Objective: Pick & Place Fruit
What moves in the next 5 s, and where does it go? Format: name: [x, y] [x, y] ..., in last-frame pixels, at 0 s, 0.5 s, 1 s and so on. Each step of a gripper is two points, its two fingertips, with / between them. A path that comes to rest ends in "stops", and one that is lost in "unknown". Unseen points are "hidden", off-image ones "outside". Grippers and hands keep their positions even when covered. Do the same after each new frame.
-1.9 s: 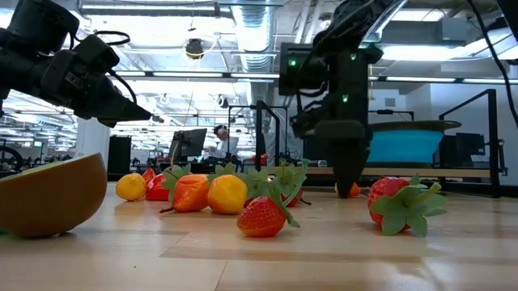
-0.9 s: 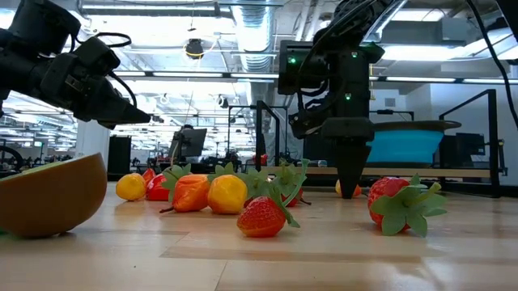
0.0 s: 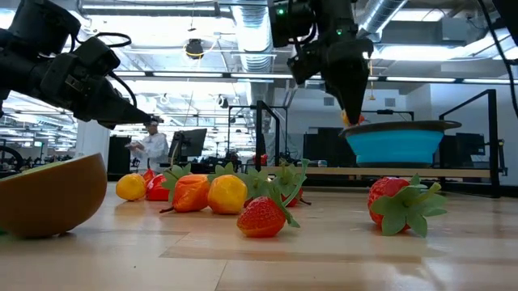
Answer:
small orange pepper: [352, 117] [359, 105] [370, 116] hidden hidden hidden hidden hidden hidden hidden hidden
robot's right gripper: [353, 124]/[352, 125] [360, 110]/[360, 111] [367, 122]/[369, 123] [370, 127]/[372, 128] [351, 97]/[352, 100] [331, 59]/[331, 60] [328, 82]/[328, 82] [306, 138]/[306, 139] [299, 156]/[299, 156] [284, 144]/[286, 150] [283, 146]/[287, 154]

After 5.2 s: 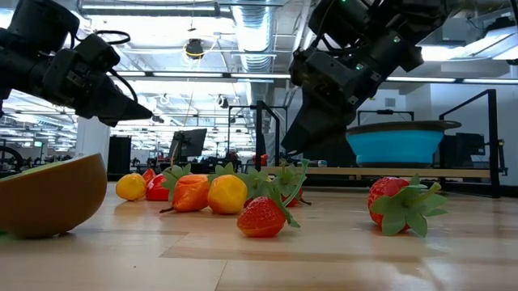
robot's right gripper: [283, 147]/[287, 154] [282, 147]/[286, 154] [282, 148]/[286, 154] [282, 148]/[286, 154] [280, 145]/[284, 152] [284, 150]/[286, 154] [284, 189]/[286, 190] [288, 200]/[290, 199] [289, 200]/[290, 200] [298, 160]/[299, 162] [335, 94]/[337, 96]

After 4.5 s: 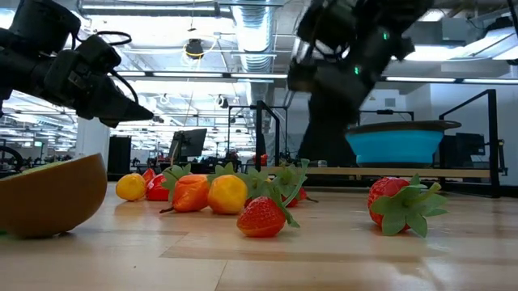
robot's right gripper: [298, 160]/[299, 162] [335, 94]/[337, 96] [369, 129]/[372, 128] [370, 148]/[377, 144] [338, 104]/[345, 104] [331, 79]/[333, 80] [307, 40]/[308, 43] [289, 14]/[289, 19] [284, 4]/[285, 10] outside outside

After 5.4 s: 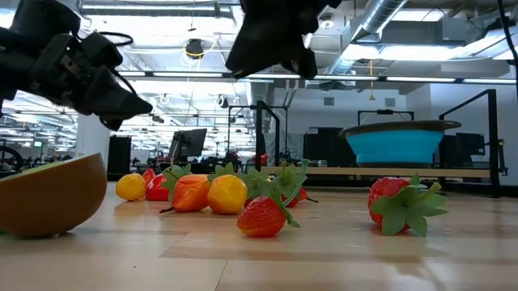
robot's left gripper: [151, 108]/[151, 108] [154, 99]/[154, 99] [156, 100]/[156, 100] stops
robot's right gripper: [230, 69]/[234, 76] [239, 103]/[240, 103] [243, 110]/[246, 113] [237, 125]/[244, 128] [236, 134]/[244, 138] [232, 131]/[240, 135] [231, 131]/[243, 138] [229, 162]/[243, 165] [227, 179]/[242, 179] [221, 190]/[235, 189] [220, 189]/[235, 189]

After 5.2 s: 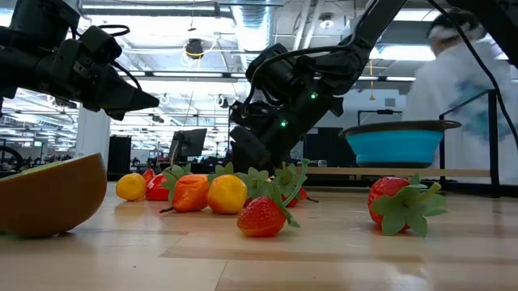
small yellow fruit: hidden hidden hidden [281, 99] [319, 81] [330, 99] [376, 118] hidden hidden hidden hidden
robot's right gripper: [220, 189]/[235, 189] [222, 189]/[234, 189] [234, 170]/[238, 171] [275, 71]/[277, 76] [312, 83]/[316, 87] [323, 103]/[328, 105] [369, 122]/[375, 122] [376, 124]/[386, 123] [350, 107]/[356, 108] [324, 81]/[324, 82] [299, 49]/[299, 50]

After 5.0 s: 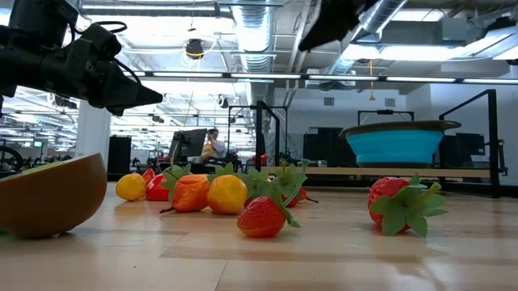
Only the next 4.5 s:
strawberry with green leaves: [285, 189] [285, 189] [285, 189] [285, 189] [285, 189] [285, 189] [285, 189] [285, 189] [297, 191] [323, 193]
robot's right gripper: [299, 49]/[299, 50] [273, 63]/[276, 67] [258, 99]/[263, 102] [270, 136]/[272, 136] [282, 147]/[279, 150] [282, 146]/[279, 150] [275, 143]/[274, 147] [262, 134]/[263, 140] [282, 194]/[279, 191] [282, 169]/[281, 170]

